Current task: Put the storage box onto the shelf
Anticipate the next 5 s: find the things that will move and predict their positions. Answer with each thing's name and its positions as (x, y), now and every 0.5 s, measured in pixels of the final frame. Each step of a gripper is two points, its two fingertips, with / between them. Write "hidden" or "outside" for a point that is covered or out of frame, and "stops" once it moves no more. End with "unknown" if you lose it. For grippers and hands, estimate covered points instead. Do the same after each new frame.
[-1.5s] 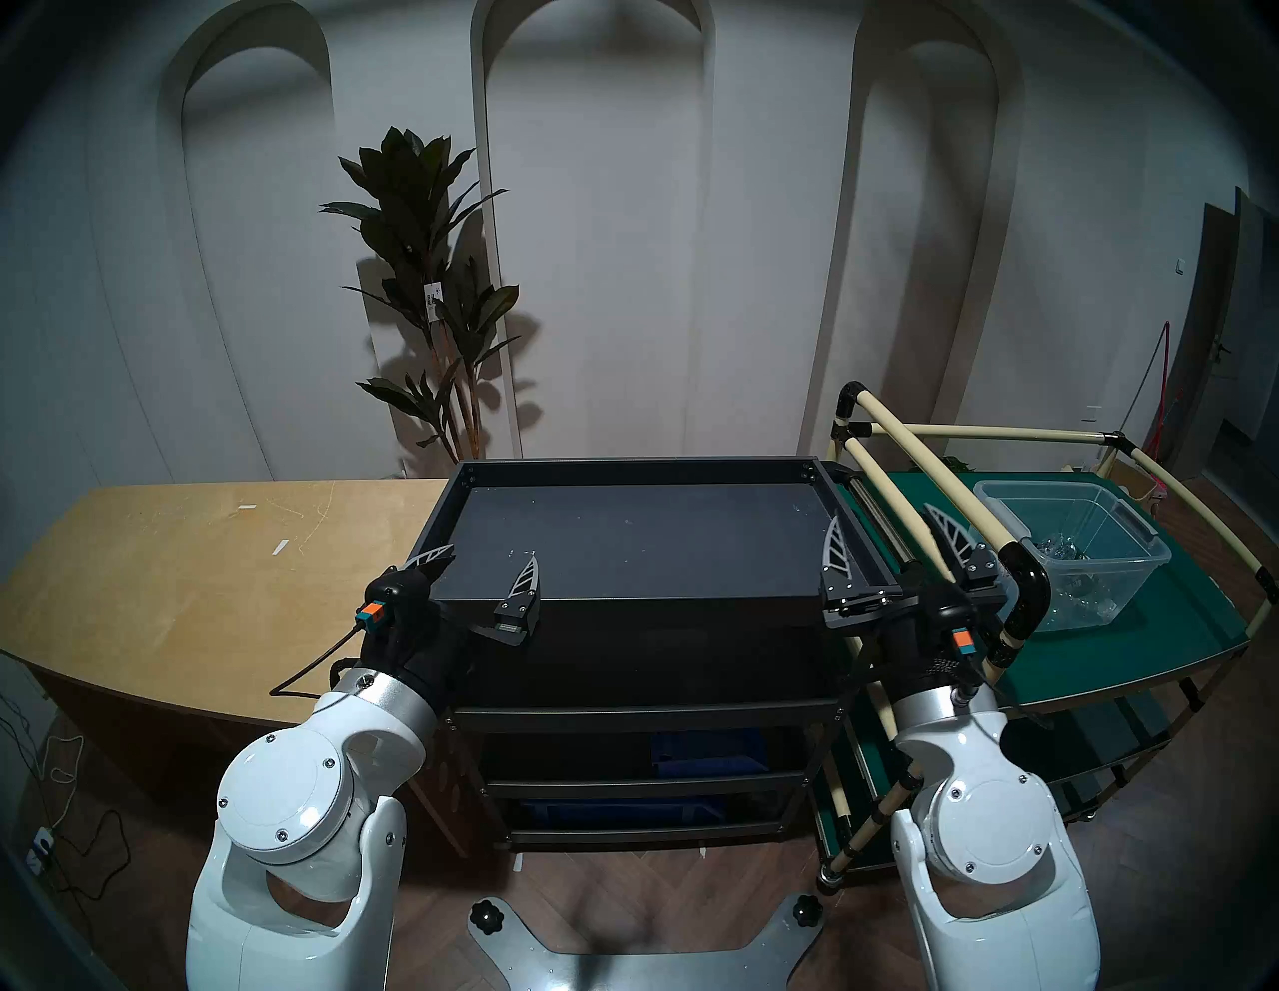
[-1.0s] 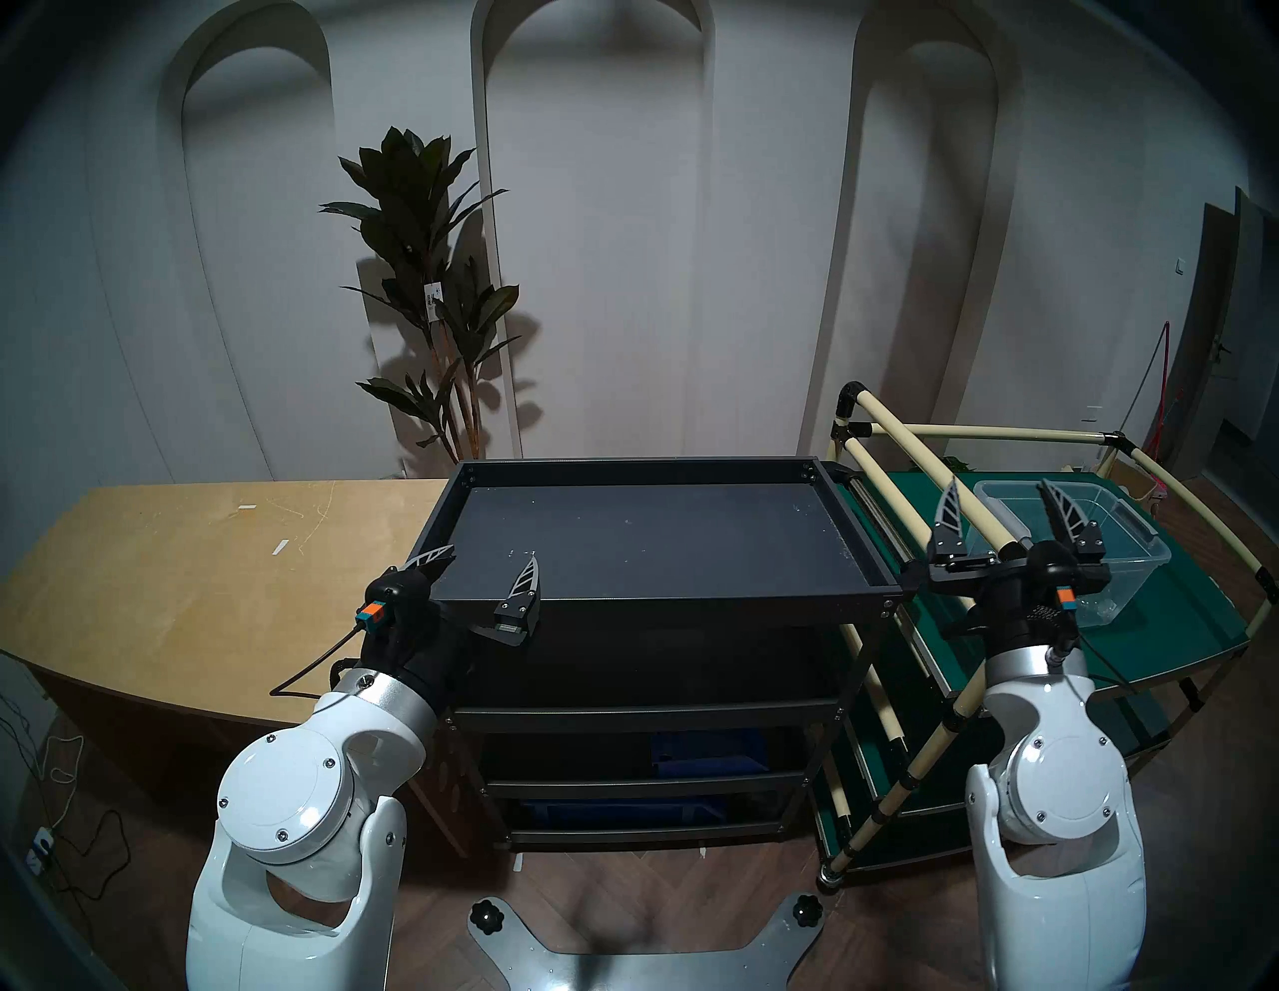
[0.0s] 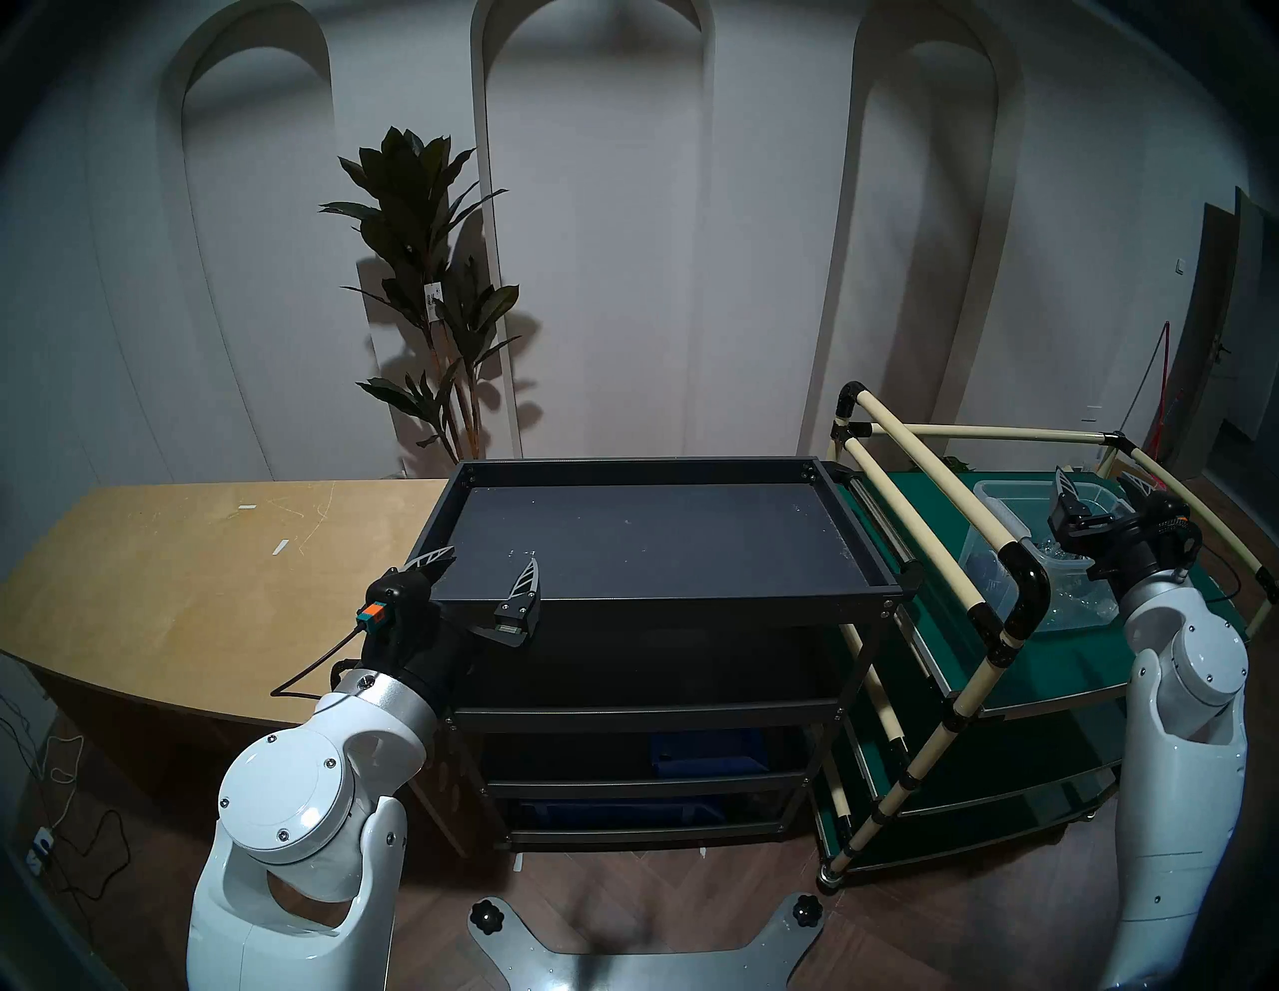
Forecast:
robot's right gripper: (1113, 467)/(1051, 467) (1110, 452)/(1058, 456) (1140, 444)/(1095, 446) (1134, 419)/(1089, 433) (1122, 371)/(1085, 414) (1150, 404)/(1135, 462) (1159, 468)/(1159, 527) (1133, 483)/(1139, 541) (1103, 513)/(1114, 568) (1075, 574)/(1092, 624) (1053, 541)/(1071, 591)

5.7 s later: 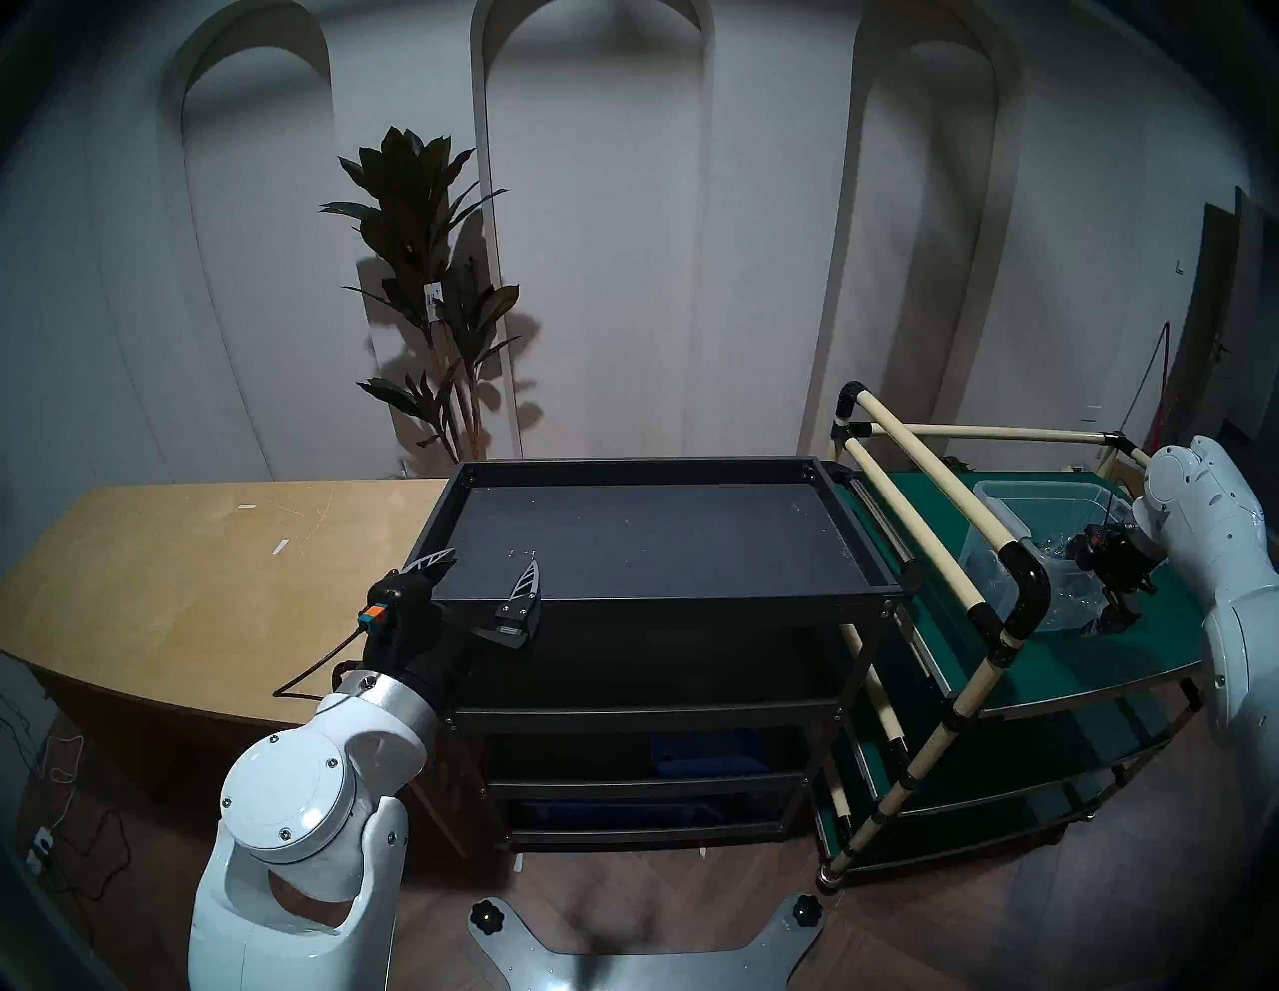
clear plastic storage box: (1063, 551) (1067, 554) (1073, 559) (1078, 551) (1090, 529) (1092, 485) (1083, 430) (1042, 385) (979, 351) (919, 336) (849, 322)
robot's right gripper: (1058, 585)/(1077, 631) (1057, 581)/(1075, 627) (1063, 594)/(1066, 602) (1063, 582)/(1066, 590) (1079, 554)/(1081, 562) (1094, 499)/(1096, 508) (1085, 442)/(1087, 451) (1034, 416)/(1036, 425) (976, 373)/(979, 382) (915, 370)/(919, 379) (839, 353)/(842, 362)

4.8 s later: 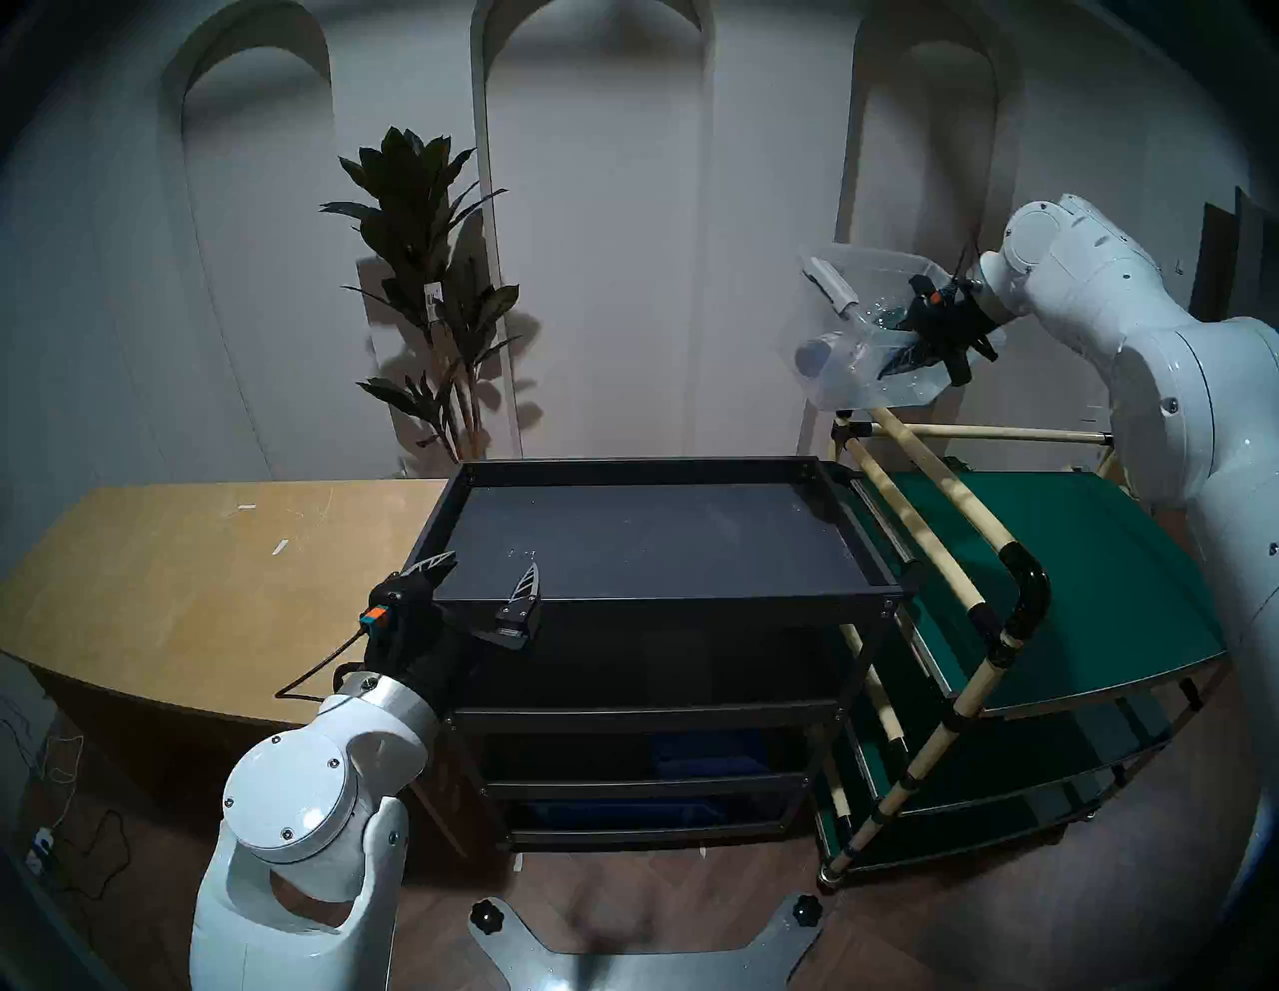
clear plastic storage box: (879, 328) (807, 314) (751, 313) (726, 328) (728, 341) (719, 340) (705, 331) (691, 334) (672, 345) (660, 362) (658, 378)
robot's right gripper: (868, 360)/(871, 369) (799, 345)/(803, 354) (749, 344)/(754, 354) (728, 361)/(733, 370) (724, 372)/(727, 381) (712, 369)/(715, 378) (694, 353)/(696, 363) (676, 356)/(679, 365) (654, 367)/(657, 376) (641, 381)/(643, 390) (635, 396)/(637, 404)

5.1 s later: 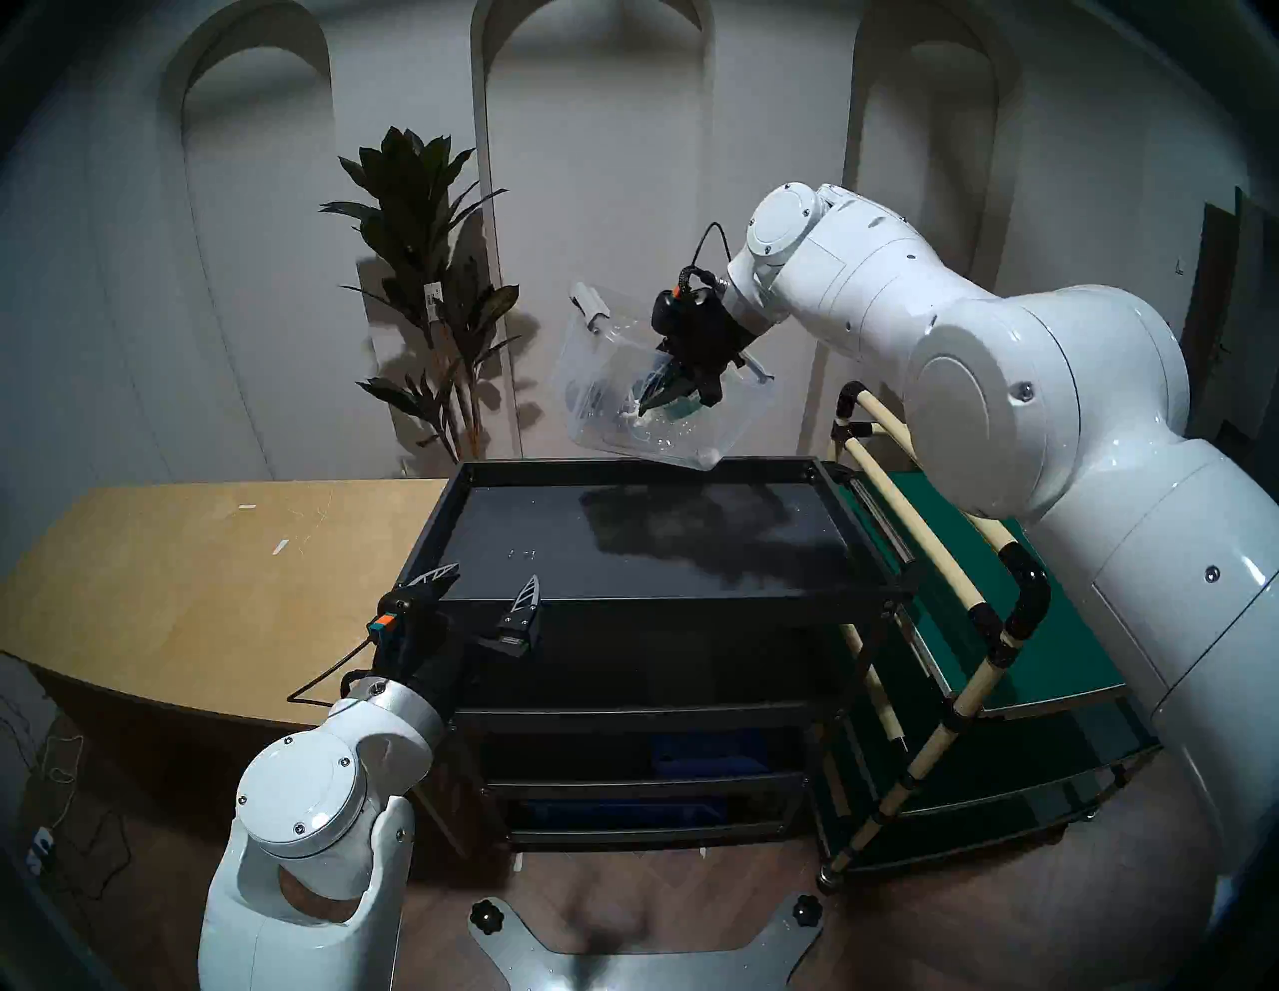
clear plastic storage box: (658, 382) (652, 395) (645, 407) (643, 424) (646, 447) (649, 468) (644, 481) (632, 493) (616, 507) (609, 514) (601, 522)
robot's right gripper: (634, 398)/(636, 407) (625, 410)/(627, 418) (614, 421)/(617, 429) (610, 437)/(612, 444) (610, 458)/(611, 465) (607, 482)/(609, 489) (598, 495)/(599, 503) (580, 510)/(581, 517) (553, 531)/(553, 538) (537, 545)/(538, 552) (531, 537)/(534, 579)

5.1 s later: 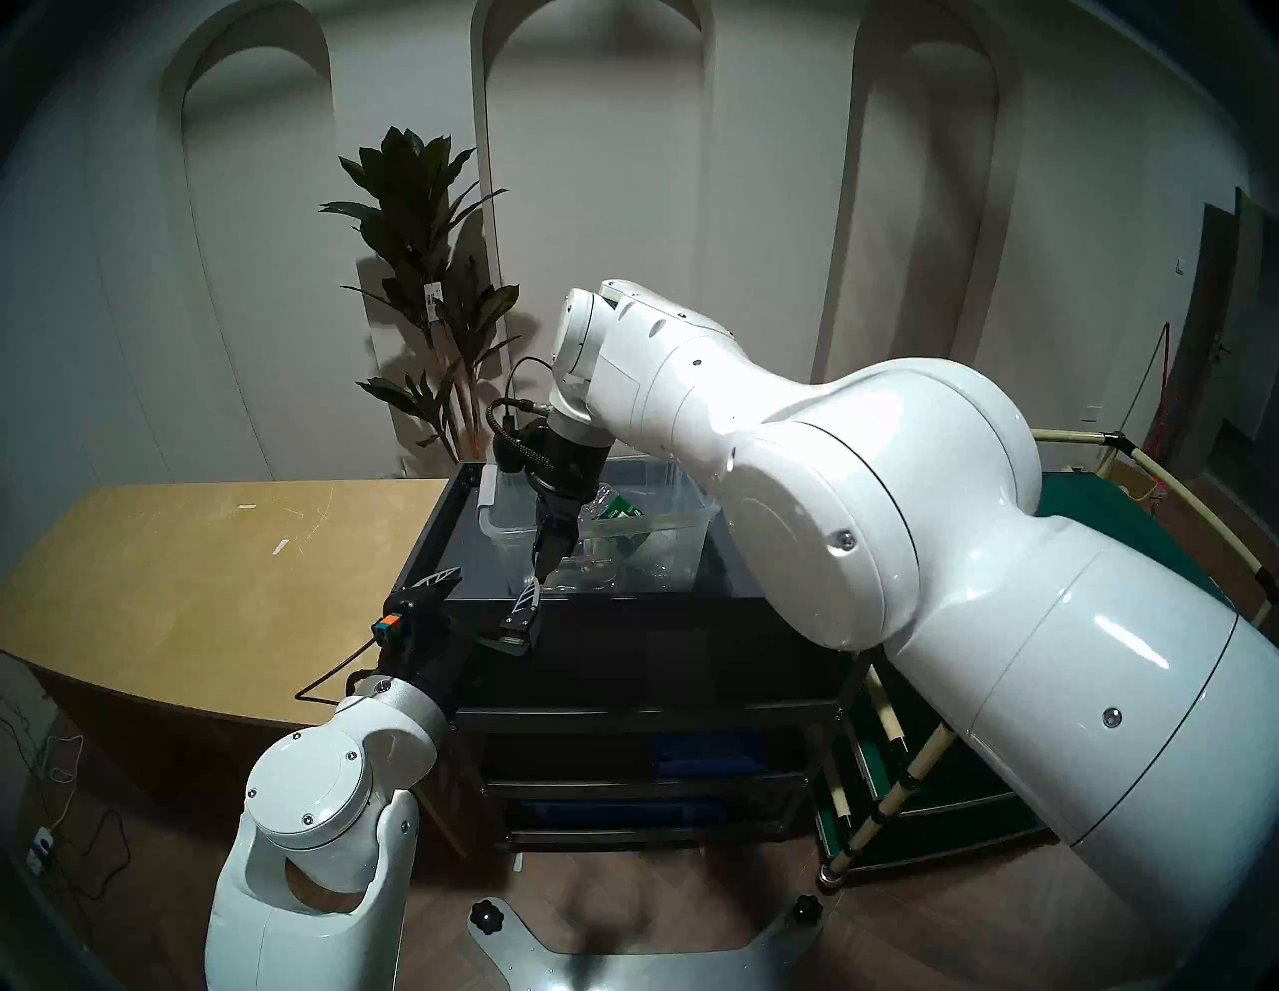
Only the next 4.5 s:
robot's right gripper: (533, 535)/(535, 577) (551, 488)/(551, 531) (577, 444)/(574, 487) (605, 411)/(598, 455) (631, 384)/(620, 428) (673, 360)/(656, 402) (714, 405)/(689, 439) (756, 369)/(725, 394) (776, 340)/(743, 356) (764, 328)/(733, 336)

